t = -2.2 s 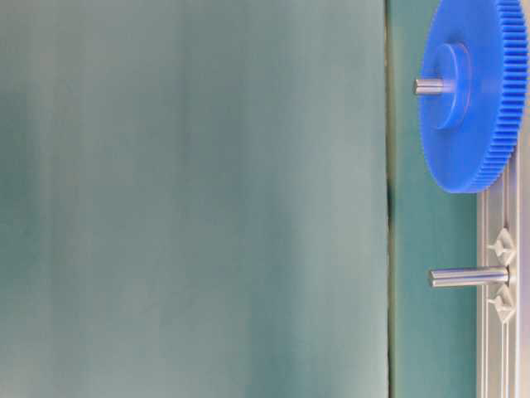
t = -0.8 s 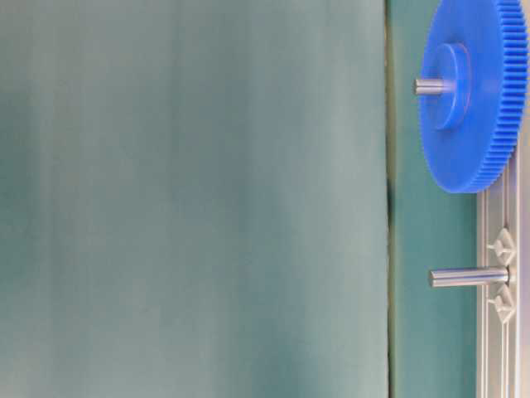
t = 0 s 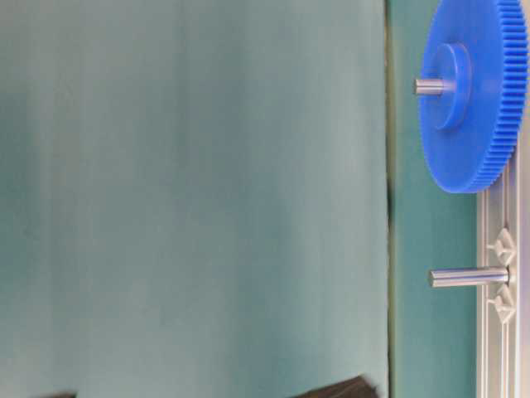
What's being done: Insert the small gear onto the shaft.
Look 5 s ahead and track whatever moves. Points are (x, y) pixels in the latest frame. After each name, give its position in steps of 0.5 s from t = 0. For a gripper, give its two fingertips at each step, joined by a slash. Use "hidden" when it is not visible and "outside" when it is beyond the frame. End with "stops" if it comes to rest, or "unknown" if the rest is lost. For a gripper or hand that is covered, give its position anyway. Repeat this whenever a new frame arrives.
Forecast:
black robot gripper: (378, 396)/(367, 384) (474, 355)/(467, 345) (528, 311)/(528, 306) (528, 302)/(528, 297) (528, 308)/(528, 298) (528, 317)/(528, 295) (528, 326)/(528, 292) (528, 333)/(528, 297) (528, 337)/(528, 300) (528, 332)/(528, 298) (528, 326)/(528, 297)

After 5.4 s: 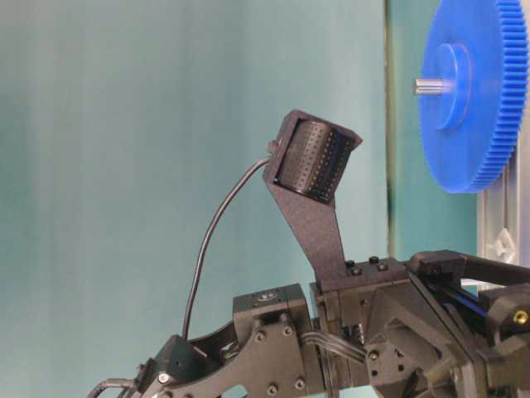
small blue gear: hidden hidden (505, 309) (422, 312) (343, 300) (315, 282) (313, 271) (334, 268) (371, 272) (410, 277) (427, 276)
black robot gripper: (528, 322)/(528, 295) (528, 328)/(517, 296) (502, 340)/(459, 303) (415, 335)/(365, 300) (333, 315)/(300, 290) (305, 292)/(276, 274) (304, 279)/(277, 266) (327, 274)/(297, 265) (364, 278)/(331, 269) (407, 283)/(368, 272) (426, 281)/(384, 269)

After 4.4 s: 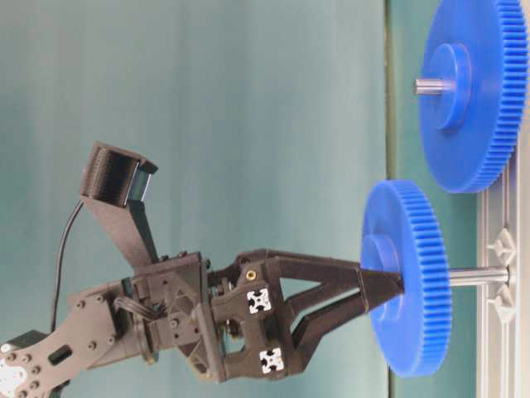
small blue gear: (407, 278) (424, 276) (430, 278) (449, 282) (449, 282) (465, 280) (488, 277) stops
black robot gripper: (403, 283)/(365, 273) (422, 282)/(381, 270) (428, 284)/(386, 272) (448, 289)/(404, 276) (448, 289)/(405, 277) (441, 295)/(402, 282) (431, 299)/(396, 284) (411, 290)/(380, 278) (364, 291)/(338, 276) (294, 296)/(278, 277) (272, 309)/(261, 288)

